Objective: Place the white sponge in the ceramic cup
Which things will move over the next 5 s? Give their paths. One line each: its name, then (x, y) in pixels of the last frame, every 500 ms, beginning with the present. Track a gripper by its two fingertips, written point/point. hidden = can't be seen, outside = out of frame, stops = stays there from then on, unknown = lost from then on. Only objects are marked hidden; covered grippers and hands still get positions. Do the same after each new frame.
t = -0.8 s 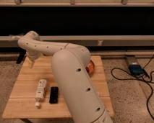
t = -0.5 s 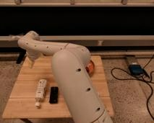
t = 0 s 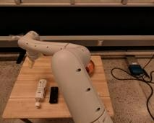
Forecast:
robot's right gripper: (43, 59)/(31, 69) (43, 59)/(31, 69) (43, 59)/(31, 69) (43, 59)/(32, 69) (51, 63)/(38, 73) (63, 70)/(48, 79) (78, 81)/(63, 87) (91, 90)/(74, 94) (95, 95)/(78, 98) (99, 96)/(83, 98) (101, 96)/(85, 97)

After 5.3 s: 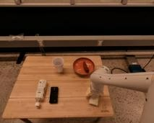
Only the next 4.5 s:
white sponge: (94, 98) (94, 98) (88, 90) (80, 75) (74, 61) (67, 55) (61, 51) (59, 54) (57, 58) (57, 60)
robot's right gripper: (102, 95)/(86, 96) (96, 95)/(89, 96) (87, 87)/(86, 87) (77, 73)/(76, 73) (74, 58)/(73, 59) (66, 51)/(65, 52) (59, 50)/(58, 50) (56, 52)/(55, 53) (55, 53)/(51, 56) (57, 54)/(50, 59)

